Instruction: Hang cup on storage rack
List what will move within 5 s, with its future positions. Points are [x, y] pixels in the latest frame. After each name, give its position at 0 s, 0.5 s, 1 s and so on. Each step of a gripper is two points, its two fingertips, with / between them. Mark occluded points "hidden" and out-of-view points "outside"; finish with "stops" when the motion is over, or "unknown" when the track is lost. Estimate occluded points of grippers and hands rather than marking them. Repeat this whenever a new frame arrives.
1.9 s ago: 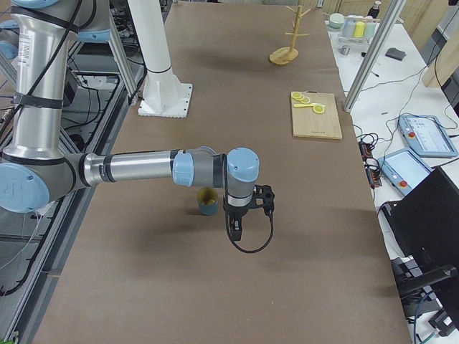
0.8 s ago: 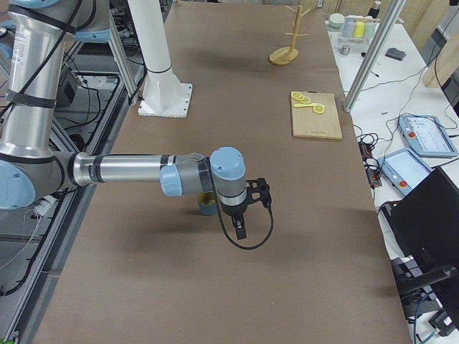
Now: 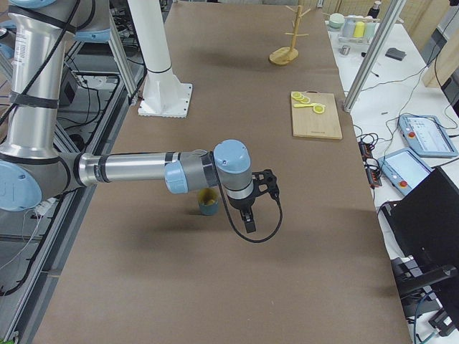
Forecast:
dark teal cup with yellow interior: [208, 201] [208, 201] [208, 201] [208, 201] [208, 201] [208, 201] [215, 198] [222, 195] [235, 170] [250, 141] [262, 114]
robot's right gripper: [244, 205]/[251, 229] [235, 203]/[241, 226] [213, 196]/[218, 218] [207, 193]/[210, 213] [208, 197]/[211, 214] [209, 202]/[211, 213] [210, 207]/[211, 207] [222, 199]/[222, 200] [249, 177]/[249, 178] [265, 143]/[265, 144] [259, 116]/[259, 117]

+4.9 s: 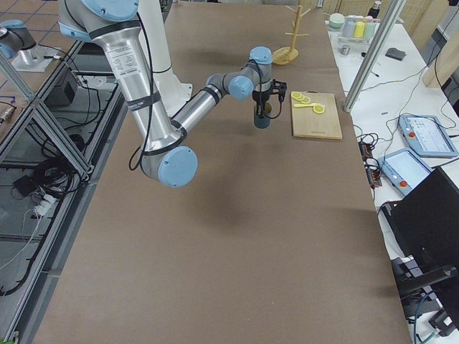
dark teal cup with yellow interior: [263, 115] [255, 104] [250, 96] [249, 95] [248, 94] hidden hidden hidden hidden [248, 94] [248, 94]
robot's left gripper: outside outside outside outside outside outside outside [257, 9]/[250, 10] [260, 31]/[252, 32] [264, 52]/[256, 54] [264, 68]/[254, 71]
robot's right gripper: [260, 119]/[260, 119] [249, 104]/[249, 105] [244, 95]/[243, 95] [245, 92]/[243, 93] [256, 80]/[250, 89] [273, 91]/[270, 104] [285, 121]/[286, 136] [286, 153]/[290, 171] [274, 183]/[277, 204] [263, 199]/[265, 221] [252, 212]/[254, 235]

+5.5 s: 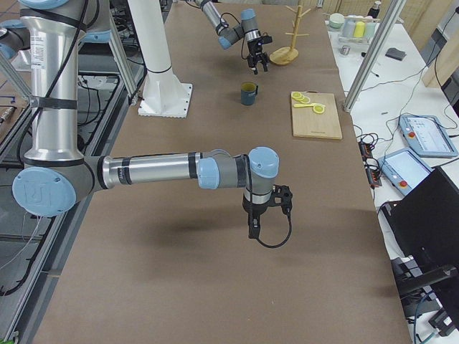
dark teal cup with yellow interior: [248, 94] [248, 94] [248, 94] [248, 95] [247, 96] [246, 97] [245, 98] [244, 98] [243, 97] [243, 95] [253, 85]
robot's left gripper: [261, 78]/[252, 81] [256, 86]/[248, 89] [255, 90]/[249, 93] [255, 93]/[249, 95] [256, 93]/[250, 95] [253, 94]/[247, 96] [249, 96]/[245, 97] [250, 96]/[245, 97] [249, 97]/[246, 97] [248, 96]/[247, 96] [260, 86]/[260, 86]

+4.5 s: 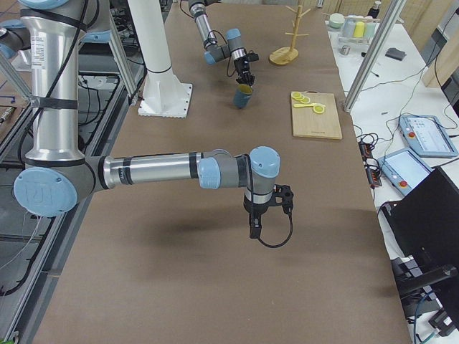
dark teal cup with yellow interior: [243, 95] [254, 84] [265, 73] [276, 63] [286, 49] [294, 40] [301, 31] [307, 23] [304, 22] [301, 20] [299, 21]
robot's left gripper: [248, 95]/[248, 95] [261, 85]/[260, 85] [268, 77]/[268, 77] [271, 72]/[272, 71] [278, 62]/[279, 61] [290, 46]/[291, 45] [298, 40]/[298, 39] [296, 37]/[297, 36] [293, 35]/[294, 35] [291, 33]/[291, 33] [289, 34]/[290, 34]

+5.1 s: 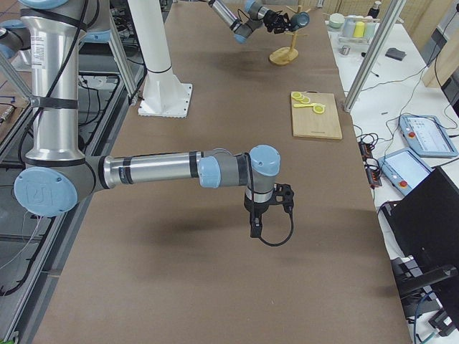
robot's left gripper: [289, 35]/[290, 34] [289, 35]/[289, 34] [289, 35]/[289, 35] [288, 37]/[290, 33] [283, 39]/[291, 27] [281, 36]/[290, 23] [279, 29]/[288, 15] [278, 30]/[285, 13] [276, 37]/[277, 22] [275, 39]/[272, 31] [275, 39]/[270, 39]

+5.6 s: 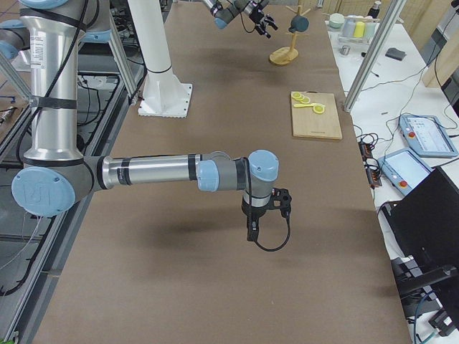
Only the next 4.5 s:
robot's left gripper: [274, 33]/[267, 41] [275, 28]/[269, 39] [276, 19]/[269, 30] [274, 13]/[268, 22] [268, 7]/[264, 16] outside/[266, 9] [262, 3]/[261, 10] outside/[258, 5] stops

